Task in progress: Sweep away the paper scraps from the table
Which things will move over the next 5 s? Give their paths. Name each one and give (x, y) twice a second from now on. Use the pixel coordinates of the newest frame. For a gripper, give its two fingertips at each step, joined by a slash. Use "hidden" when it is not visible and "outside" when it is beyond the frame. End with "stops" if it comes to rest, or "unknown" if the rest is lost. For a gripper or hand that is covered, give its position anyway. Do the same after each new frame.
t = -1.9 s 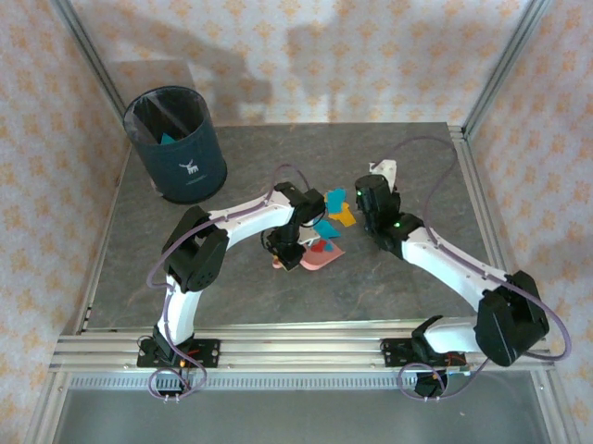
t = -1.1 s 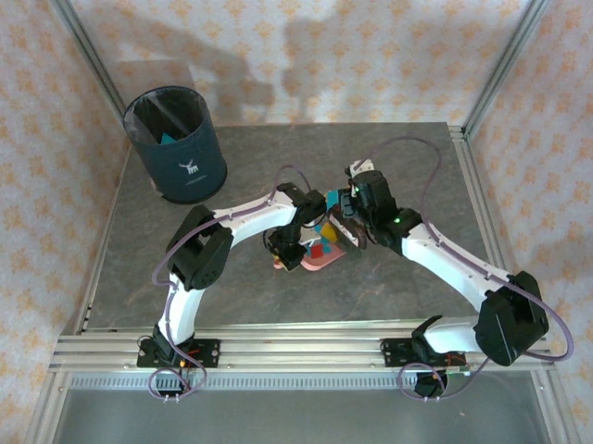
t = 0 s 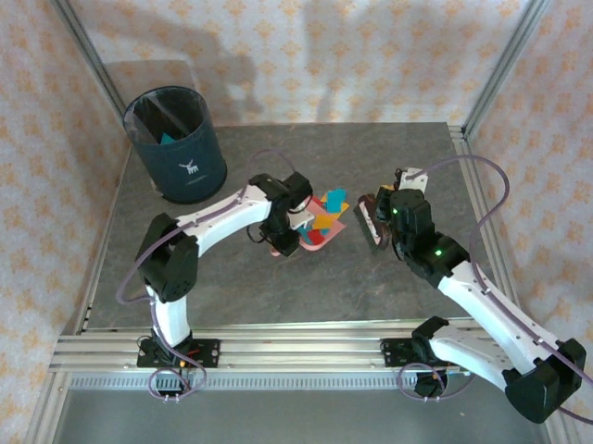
pink dustpan: (312, 226) (299, 181) (263, 138) (235, 111) (213, 97) (198, 85) (190, 75) (186, 73) (188, 80) (202, 101) (234, 150)
brown hand brush: (375, 216) (381, 224) (378, 228) (376, 230) (375, 230) (374, 231) (373, 231) (373, 231) (373, 231) (377, 231) (385, 227)
yellow paper scrap: (322, 221) (305, 178) (264, 133) (232, 110) (207, 102) (190, 97) hidden hidden hidden hidden hidden
teal paper scrap: (304, 232) (288, 191) (253, 150) hidden hidden hidden hidden hidden hidden hidden hidden
small blue paper scrap: (323, 230) (309, 186) (271, 135) (240, 107) (213, 95) (194, 86) (185, 80) hidden hidden hidden hidden
red paper scrap: (315, 237) (301, 194) (269, 148) (242, 120) (217, 105) hidden hidden hidden hidden hidden hidden
robot's left gripper: (283, 248)/(288, 253) (273, 212)/(279, 216) (251, 171)/(257, 172) (233, 144)/(239, 142) (224, 130)/(228, 126) (217, 118)/(218, 113) (210, 94)/(207, 88) (209, 96)/(205, 90) (209, 103)/(207, 97) (219, 138)/(222, 134) (231, 190)/(237, 190)
robot's right gripper: (386, 188)/(394, 189) (387, 193)/(395, 195) (382, 196)/(390, 197) (380, 197)/(388, 198) (380, 197)/(388, 198) (379, 199)/(387, 200) (378, 200)/(386, 201) (377, 201)/(385, 202) (377, 200)/(385, 201) (383, 201)/(391, 203) (396, 201)/(404, 203)

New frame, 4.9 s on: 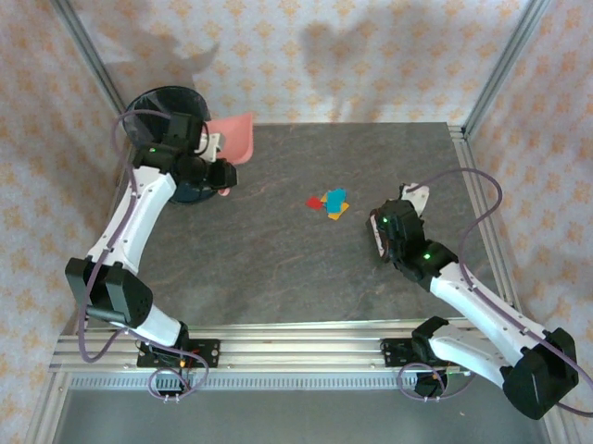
pink dustpan: (230, 144) (249, 174) (268, 204) (281, 223) (287, 228) (290, 228) (292, 228) (294, 232) (297, 238) stops
brown hand brush: (385, 228) (382, 219) (379, 210) (371, 201) (357, 194) (340, 195) (322, 198) (322, 207) (336, 208) (325, 210) (323, 212)
large teal paper scrap: (335, 201) (335, 201) (335, 201) (335, 201) (330, 201) (317, 205) (302, 212) (296, 228) (299, 235) (297, 239) (294, 240)
yellow paper scrap: (335, 207) (335, 207) (335, 207) (335, 207) (333, 208) (322, 209) (306, 211) (302, 221) (305, 227) (304, 230) (300, 233)
robot's left gripper: (227, 182)/(234, 181) (234, 207)/(241, 209) (245, 230)/(251, 233) (254, 239)/(259, 243) (260, 243)/(265, 247) (265, 240)/(270, 244) (265, 242)/(270, 245) (266, 247)/(270, 251) (269, 251)/(273, 256) stops
robot's right gripper: (394, 202)/(402, 204) (396, 196)/(403, 198) (385, 179)/(393, 180) (370, 170)/(378, 171) (356, 164)/(364, 165) (334, 161)/(342, 161) (311, 167)/(319, 165) (316, 178)/(324, 177) (337, 178)/(345, 178) (321, 178)/(328, 177) (319, 183)/(326, 182)

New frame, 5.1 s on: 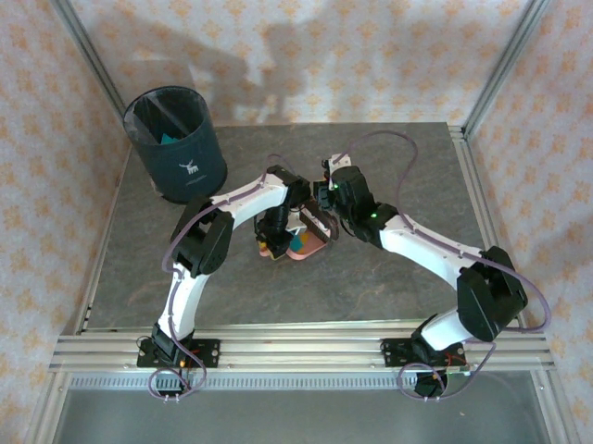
pink dustpan: (297, 240) (297, 235) (297, 205) (284, 171) (263, 141) (241, 113) (211, 92) (197, 93) (190, 86) (183, 77) (180, 78)
brown hand brush: (323, 213) (335, 213) (357, 211) (364, 215) (363, 219) (361, 221) (359, 224) stops
large teal paper scrap: (294, 241) (296, 236) (292, 210) (277, 179) (257, 149) (237, 121) (209, 101) (193, 104) (184, 98) (178, 91) hidden
yellow paper scrap: (299, 234) (300, 230) (299, 200) (283, 168) (262, 138) (241, 108) (208, 91) (190, 97) (182, 92) (175, 85) (174, 87)
robot's left gripper: (269, 254)/(273, 258) (270, 248)/(274, 252) (269, 229)/(274, 233) (257, 199)/(263, 202) (248, 175)/(255, 177) (233, 151)/(239, 151) (218, 129)/(223, 126) (211, 128)/(214, 124) (208, 118)/(209, 113) (206, 105)/(205, 99) (205, 103)/(203, 97)
robot's right gripper: (319, 183)/(326, 182) (340, 184)/(348, 184) (370, 181)/(377, 182) (371, 189)/(379, 190) (370, 191)/(378, 192) (368, 192)/(375, 194) (362, 197)/(370, 198) stops

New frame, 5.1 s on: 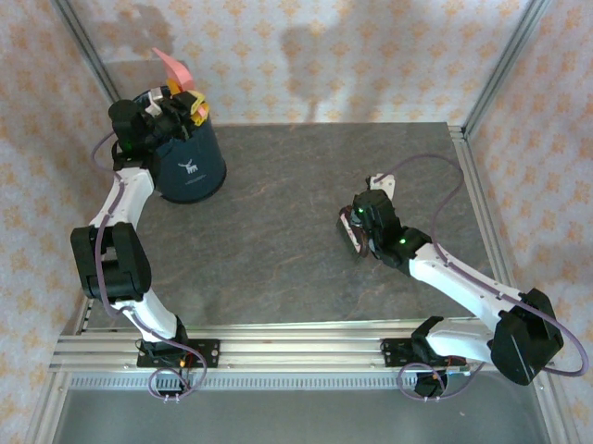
pink dustpan: (180, 78) (175, 80) (175, 84) (179, 90) (186, 104) (209, 136) (241, 162) (274, 189) (294, 207) (298, 213) (302, 218)
brown hand brush: (357, 225) (356, 224) (356, 223) (356, 223) (356, 224) (358, 224) (363, 226) (369, 227) (373, 228) stops
robot's left gripper: (205, 103)/(203, 97) (201, 100)/(198, 94) (199, 99)/(194, 93) (204, 112)/(202, 106) (206, 139)/(209, 135) (216, 175)/(222, 173) (241, 199)/(247, 200) (259, 219)/(265, 221) (272, 234)/(277, 237) (279, 237)/(284, 240) (281, 240)/(286, 243)
robot's right gripper: (362, 197)/(369, 198) (361, 197)/(369, 197) (360, 195)/(368, 196) (360, 195)/(368, 196) (365, 195)/(372, 196) (369, 195)/(376, 197) (377, 197)/(385, 199) (382, 198)/(389, 200) stops

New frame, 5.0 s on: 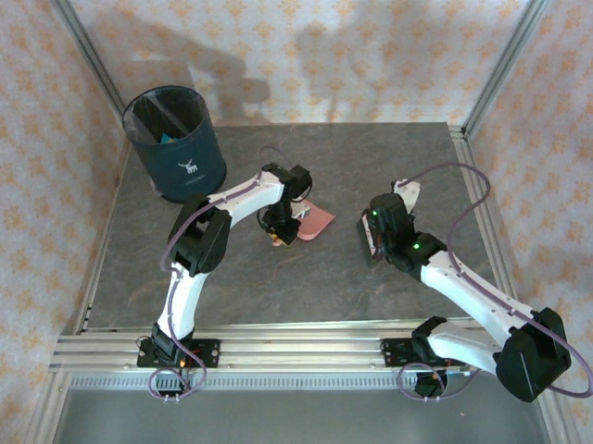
brown hand brush: (377, 228) (377, 228) (377, 228) (376, 227) (371, 220) (358, 205) (344, 198) (333, 205) (322, 211) (313, 213) (311, 214)
robot's left gripper: (281, 240)/(286, 243) (281, 241)/(285, 244) (279, 240)/(285, 244) (273, 235)/(286, 244) (254, 221)/(271, 231) (219, 229)/(240, 235) (222, 228)/(243, 233) stops
robot's right gripper: (386, 200)/(393, 202) (386, 200)/(393, 202) (386, 200)/(393, 202) (386, 200)/(393, 202) (376, 191)/(383, 192) (351, 175)/(359, 174) (325, 171)/(332, 168) (309, 179)/(316, 175) (303, 188)/(309, 184) (289, 203)/(298, 195) (287, 217)/(298, 207)

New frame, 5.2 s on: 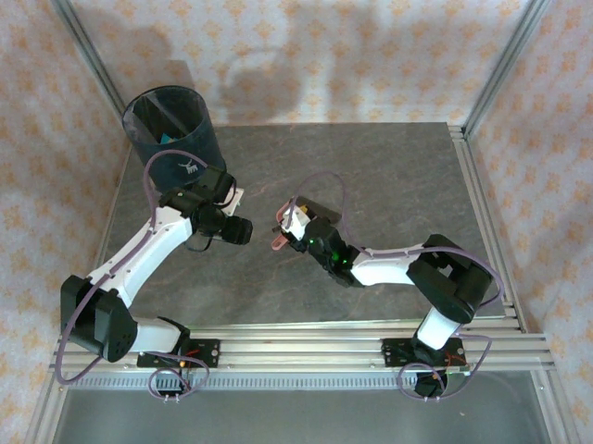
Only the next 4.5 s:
robot's left gripper: (224, 231)/(245, 235) (224, 231)/(246, 235) (224, 231)/(246, 236) (223, 231)/(247, 236) (223, 231)/(247, 236) (205, 211)/(232, 213) (185, 203)/(215, 203) (171, 204)/(203, 203) (170, 217)/(203, 213) (179, 207)/(212, 205)
robot's right gripper: (287, 222)/(298, 211) (288, 230)/(302, 216) (288, 240)/(303, 223) (288, 247)/(303, 228) (290, 252)/(305, 233) (301, 238)/(320, 221) (341, 211)/(365, 203) (393, 198)/(419, 198) (409, 210)/(436, 214) (406, 205)/(432, 211)

